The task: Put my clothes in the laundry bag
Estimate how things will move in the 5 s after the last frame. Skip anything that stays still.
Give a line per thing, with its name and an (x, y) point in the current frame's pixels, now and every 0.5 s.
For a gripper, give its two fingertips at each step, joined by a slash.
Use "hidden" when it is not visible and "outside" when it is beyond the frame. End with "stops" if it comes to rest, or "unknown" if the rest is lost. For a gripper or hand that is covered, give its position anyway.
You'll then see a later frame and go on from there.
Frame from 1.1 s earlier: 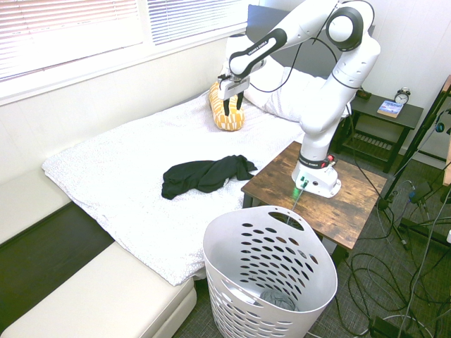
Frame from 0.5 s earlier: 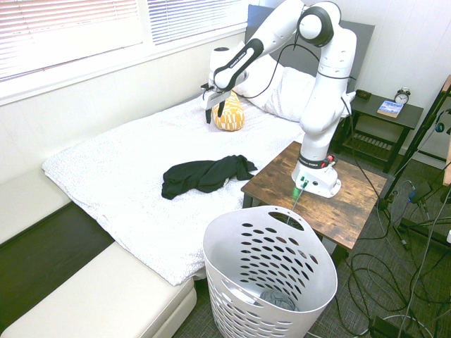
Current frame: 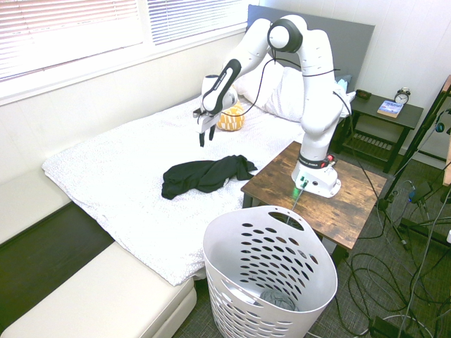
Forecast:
black garment: (206, 175) (206, 175) (206, 176) (206, 176) (206, 175) (206, 175) (201, 169) (185, 153) (178, 143) (211, 158) (242, 196)
robot gripper: (202, 146)/(211, 140) (205, 170)/(213, 163) (202, 179)/(209, 171) (204, 179)/(210, 172) (207, 176)/(208, 174) (205, 173)/(207, 171) (197, 152)/(198, 151) (184, 121)/(185, 120) (181, 98)/(183, 96) (219, 111)/(216, 109) (250, 145)/(247, 143)

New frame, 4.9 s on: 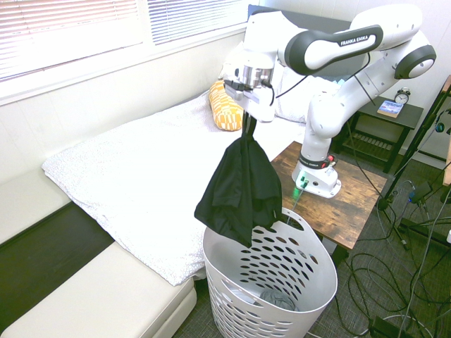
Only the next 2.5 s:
black garment: (242, 192) (246, 221) (255, 234) (256, 237) (249, 264) (244, 288)
robot gripper: (249, 139)/(245, 137) (260, 180)/(257, 178) (268, 202)/(265, 199) (268, 206)/(262, 201) (259, 203)/(252, 194) (252, 199)/(245, 188)

